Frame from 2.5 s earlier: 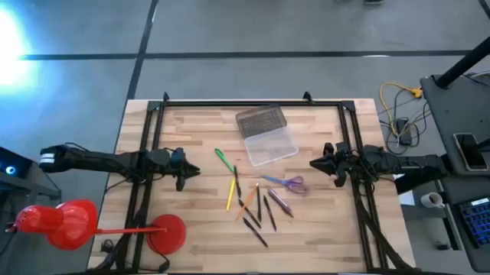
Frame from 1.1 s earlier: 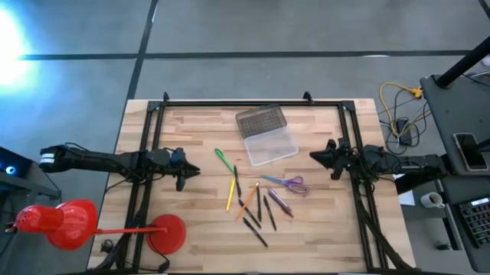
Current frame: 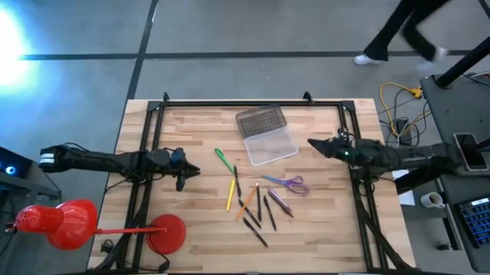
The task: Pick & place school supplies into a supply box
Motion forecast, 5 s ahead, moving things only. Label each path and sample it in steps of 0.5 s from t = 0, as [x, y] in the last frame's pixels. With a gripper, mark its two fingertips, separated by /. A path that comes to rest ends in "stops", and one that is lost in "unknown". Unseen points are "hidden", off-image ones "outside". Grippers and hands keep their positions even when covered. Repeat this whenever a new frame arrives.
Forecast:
purple-handled scissors: [289, 184] [289, 184] [289, 184] [289, 184] [289, 184] [289, 184] [288, 184] [288, 184] [287, 177] [282, 158] [272, 129]
robot's right gripper: [306, 141]/[307, 142] [323, 171]/[326, 166] [309, 178]/[310, 172] [300, 189]/[300, 183] [297, 189]/[297, 183] [296, 184]/[296, 178] [295, 183]/[295, 175] [296, 182]/[296, 178] [295, 177]/[295, 175] [283, 155]/[283, 154] [279, 129]/[279, 128]

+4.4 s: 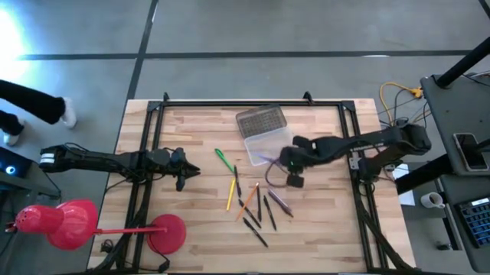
purple-handled scissors: [284, 166] [273, 128] [272, 135] [273, 138] [273, 142] [272, 145] stops
robot's left gripper: [200, 171]/[200, 173] [200, 171]/[200, 173] [200, 171]/[200, 173] [200, 171]/[200, 173] [200, 171]/[200, 173] [200, 171]/[200, 173] [200, 171]/[200, 173] [200, 171]/[200, 173] [200, 171]/[200, 173] [200, 171]/[200, 173] [205, 155]/[205, 156]
robot's right gripper: [286, 164]/[287, 162] [278, 129]/[278, 128] [279, 136]/[280, 135] [282, 137]/[282, 136] [285, 149]/[286, 148] [279, 147]/[280, 143] [282, 151]/[283, 143] [290, 176]/[290, 168] [282, 198]/[284, 191] stops

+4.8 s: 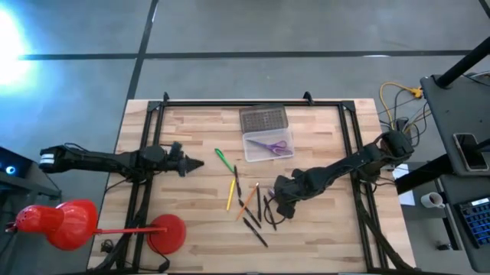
green pen: [224, 160] [224, 160] [224, 160] [224, 160] [224, 160] [224, 161] [228, 157] [254, 143] [269, 142] [269, 147] [269, 147]
robot's left gripper: [204, 162]/[205, 163] [206, 141]/[207, 143] [222, 152]/[223, 158] [233, 157]/[229, 163] [228, 156]/[224, 161] [227, 159]/[224, 163] [223, 160]/[223, 161] [261, 132]/[261, 132] [272, 138]/[272, 138] [261, 136]/[261, 136] [239, 150]/[239, 151]
robot's right gripper: [282, 200]/[285, 194] [288, 198]/[289, 193] [306, 195]/[307, 189] [313, 185]/[316, 181] [310, 184]/[312, 179] [309, 182]/[312, 178] [308, 181]/[311, 177] [306, 169]/[310, 167] [306, 168]/[309, 167] [304, 171]/[307, 169] [291, 185]/[293, 181]

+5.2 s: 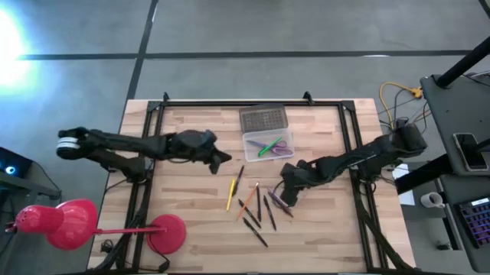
lavender pen: [279, 199] [279, 199] [279, 199] [279, 201] [274, 168] [269, 148] [265, 145] [261, 141] stops
robot's left gripper: [231, 157]/[231, 158] [217, 166]/[218, 166] [217, 167]/[217, 167] [217, 167]/[217, 167] [217, 166]/[217, 166] [217, 158]/[217, 158] [217, 158]/[217, 158] [216, 167]/[216, 168] [220, 184]/[221, 185] [218, 188]/[221, 191] [221, 185]/[225, 186]
robot's right gripper: [283, 189]/[286, 185] [279, 201]/[281, 198] [280, 198]/[282, 196] [285, 188]/[286, 188] [279, 162]/[279, 162] [271, 140]/[272, 139] [270, 145]/[270, 140] [270, 149]/[274, 142] [281, 180]/[287, 175] [294, 195]/[300, 190] [303, 199]/[308, 193]

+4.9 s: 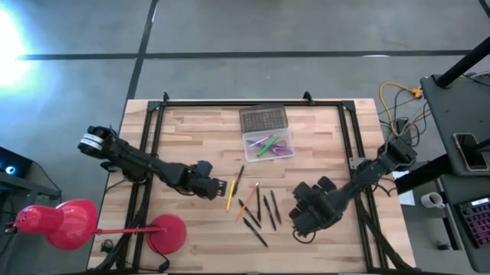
yellow mechanical pencil: [230, 194] [230, 194] [229, 194] hidden [265, 139] [265, 142] [262, 143] stops
robot's left gripper: [215, 184]/[220, 185] [230, 189]/[234, 190] [228, 189]/[230, 190] [236, 173]/[237, 174] [267, 135]/[267, 136] [268, 142]/[269, 144] [266, 132]/[267, 138] [257, 157]/[259, 164] [238, 166]/[241, 172] [228, 160]/[231, 165] [228, 163]/[231, 168]
robot's right gripper: [302, 199]/[307, 193] [302, 196]/[307, 191] [302, 196]/[307, 191] [304, 192]/[309, 188] [307, 188]/[310, 185] [308, 191]/[312, 188] [302, 195]/[306, 191] [290, 195]/[294, 192] [277, 201]/[282, 197] [273, 207]/[279, 203] [279, 196]/[280, 195]

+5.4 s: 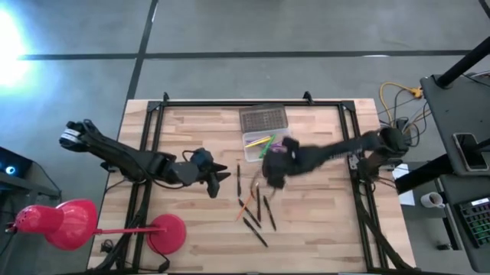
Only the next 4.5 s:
maroon pen: [276, 185] [274, 167] [272, 149] stops
black pen: [238, 180] [238, 180] [238, 180] [238, 180] [237, 180] [234, 179] [239, 168] [260, 146] [263, 143] [263, 143]
robot's left gripper: [227, 168]/[230, 173] [226, 177]/[230, 181] [228, 181]/[233, 182] [233, 179]/[239, 181] [238, 172]/[244, 174] [233, 174]/[238, 177] [237, 170]/[237, 171] [269, 137]/[270, 137] [269, 136]/[271, 141] [249, 170]/[253, 177]
robot's right gripper: [275, 162]/[275, 162] [270, 143]/[270, 140] [275, 149]/[278, 141] [289, 156]/[295, 149] [291, 169]/[298, 162] [293, 174]/[300, 167] [295, 179]/[302, 172] [302, 179]/[309, 173] [307, 194]/[314, 187] [289, 200]/[295, 193]

